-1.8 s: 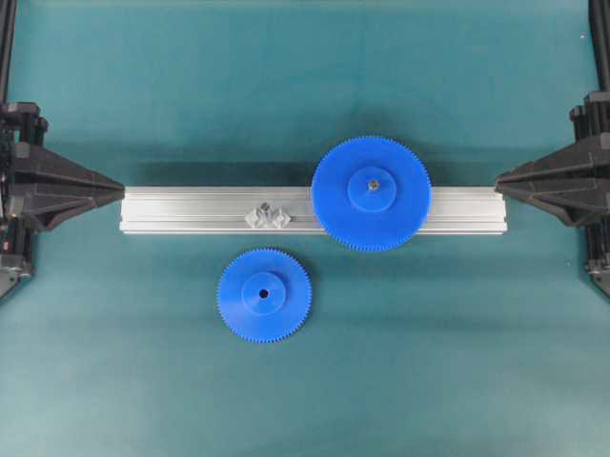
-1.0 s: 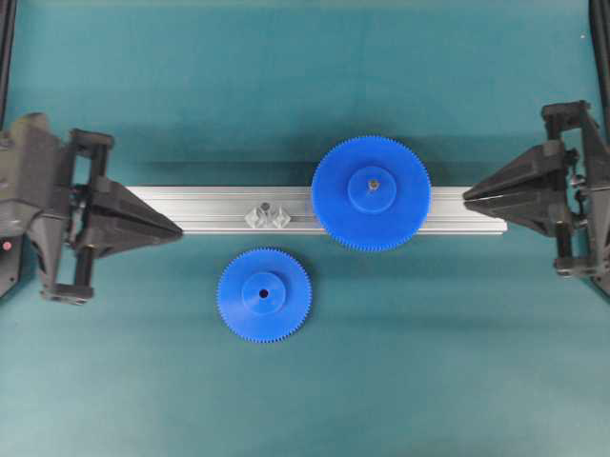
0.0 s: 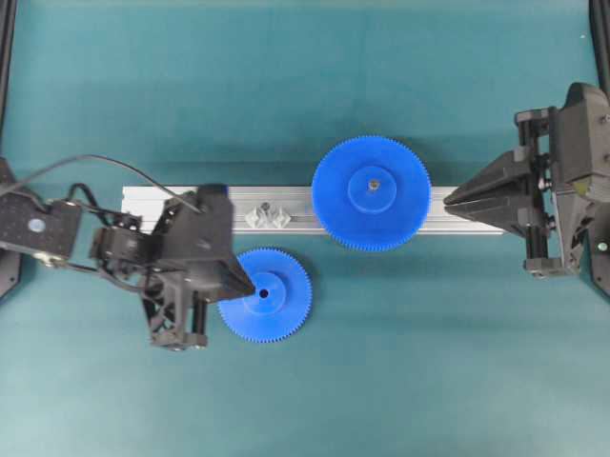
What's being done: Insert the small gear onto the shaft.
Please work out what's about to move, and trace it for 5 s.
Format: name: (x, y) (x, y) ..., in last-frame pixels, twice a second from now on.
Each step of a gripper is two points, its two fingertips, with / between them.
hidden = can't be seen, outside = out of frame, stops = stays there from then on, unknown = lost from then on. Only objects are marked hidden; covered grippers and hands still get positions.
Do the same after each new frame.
small blue gear: (264, 295) (264, 295) (264, 295) (264, 295) (264, 295) (264, 295) (264, 295) (264, 295) (264, 295) (266, 281) (268, 267)
robot's left gripper: (264, 286)/(263, 299) (278, 268)/(274, 333) (280, 273)/(273, 335) (283, 265)/(275, 326) (283, 264)/(276, 324) (285, 258)/(280, 318) (289, 265)/(284, 325) (285, 265)/(279, 325) (284, 267)/(279, 324) (281, 272)/(276, 319) (283, 233)/(281, 285)
robot's right gripper: (450, 210)/(450, 191) (450, 209)/(450, 190) (451, 209)/(451, 190) (454, 208)/(453, 189) (464, 207)/(463, 188) (463, 206)/(462, 187) (465, 208)/(464, 188) (467, 208)/(466, 189) stops

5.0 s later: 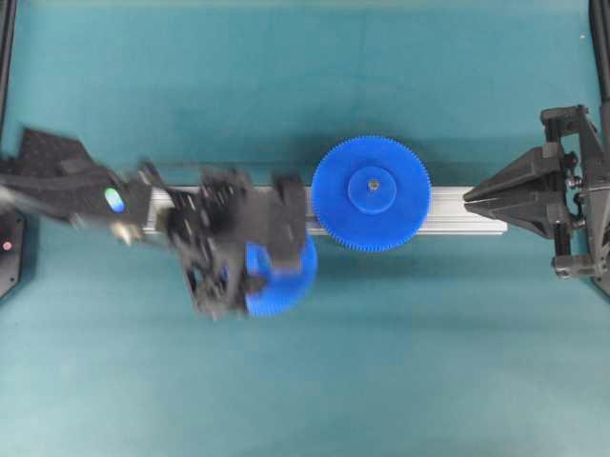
small blue gear: (268, 267) (268, 238) (268, 210) (266, 199) (265, 207) (269, 208) (268, 208) stops
robot's left gripper: (282, 231)/(280, 283) (278, 166)/(272, 222) (287, 152)/(282, 210) (289, 174)/(284, 227) (282, 184)/(281, 233) (286, 183)/(286, 233) (290, 182)/(293, 236) (301, 184)/(306, 240) (297, 171)/(302, 231) (222, 169)/(230, 229) (194, 170)/(198, 233)
robot's right gripper: (470, 206)/(469, 187) (475, 203)/(475, 184) (497, 202)/(496, 183) (497, 196)/(497, 177) (497, 194)/(497, 175) (497, 193)/(497, 174) (497, 193)/(497, 174) (497, 193)/(497, 174) (501, 191)/(500, 172) (504, 193)/(504, 174) (511, 197)/(510, 178)

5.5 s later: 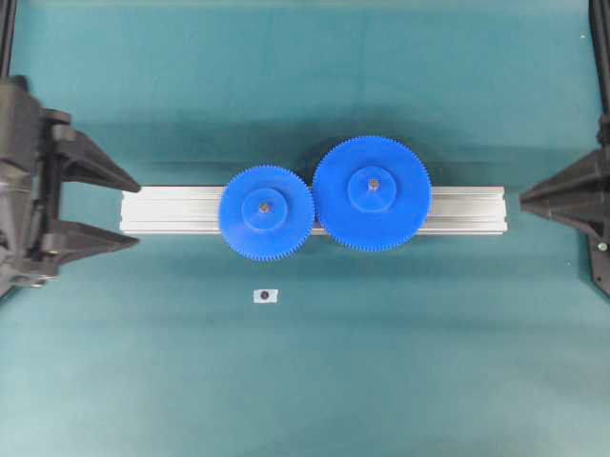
robot's left gripper: (151, 186)/(146, 246) (125, 187)/(119, 247) (103, 191)/(94, 249) (85, 199)/(76, 255) (91, 202)/(81, 258) (90, 200)/(79, 257) (95, 209)/(85, 263) (95, 202)/(87, 256) stops
robot's right gripper: (527, 208)/(525, 189) (533, 227)/(529, 207) (535, 234)/(532, 214) (533, 237)/(530, 218) (531, 240)/(528, 222) (529, 247)/(526, 230) stops

